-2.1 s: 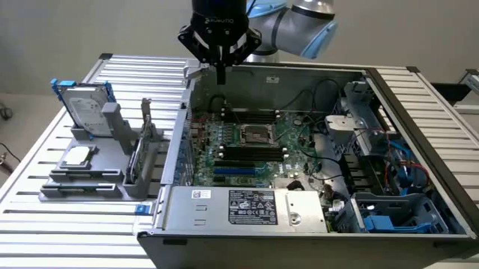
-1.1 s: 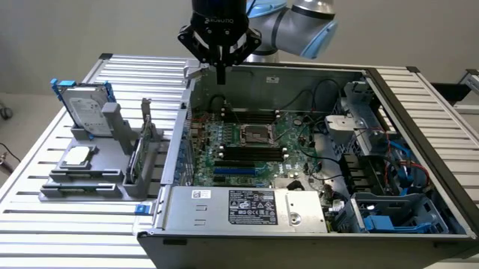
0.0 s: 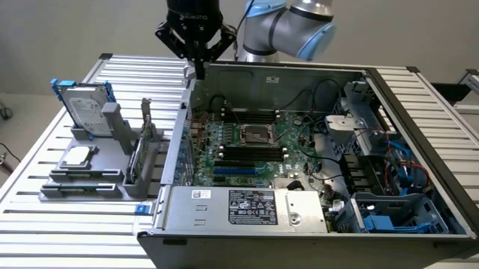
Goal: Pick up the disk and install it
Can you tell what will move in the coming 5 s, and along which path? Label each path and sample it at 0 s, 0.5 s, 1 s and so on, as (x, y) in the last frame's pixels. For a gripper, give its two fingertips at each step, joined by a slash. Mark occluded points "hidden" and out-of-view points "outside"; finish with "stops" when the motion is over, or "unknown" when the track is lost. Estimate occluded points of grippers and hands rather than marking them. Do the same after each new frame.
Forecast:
black two-finger gripper: (198, 78)/(203, 78) (189, 75)/(194, 75) (181, 71)/(185, 71) (172, 67)/(177, 67) (164, 64)/(168, 64) (152, 63)/(157, 63) (141, 62)/(145, 62) (129, 63)/(134, 63) (118, 63)/(122, 63) (106, 64)/(111, 64) (95, 65)/(100, 65)

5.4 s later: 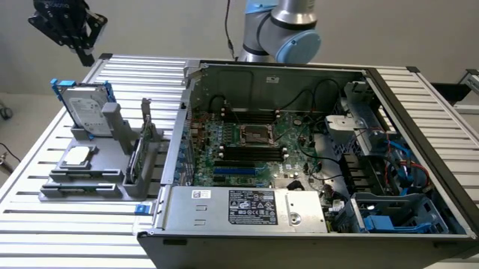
black two-finger gripper: (85, 66)/(91, 66) (74, 67)/(79, 67) (67, 67)/(72, 67) (62, 67)/(67, 67) stops

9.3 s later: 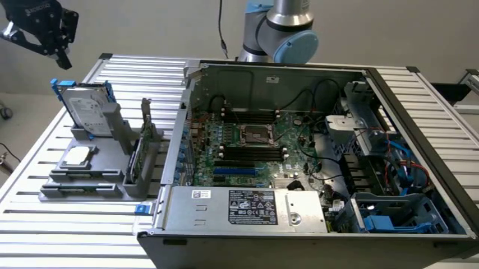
black two-finger gripper: (65, 69)/(70, 67) (65, 69)/(69, 67) (65, 70)/(69, 67) (65, 70)/(69, 68) (65, 70)/(68, 68) (65, 70)/(68, 68) (65, 71)/(68, 68) (64, 72)/(68, 69) (63, 76)/(68, 69) (61, 79)/(68, 69) (60, 83)/(69, 69)

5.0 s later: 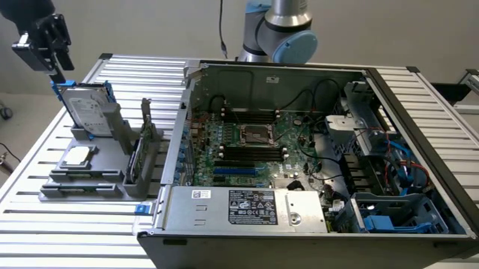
black two-finger gripper: (60, 83)/(69, 69) (61, 86)/(69, 73) (62, 89)/(70, 76) (64, 92)/(72, 79) (65, 96)/(74, 82) (67, 98)/(75, 85) (68, 100)/(76, 87) stops

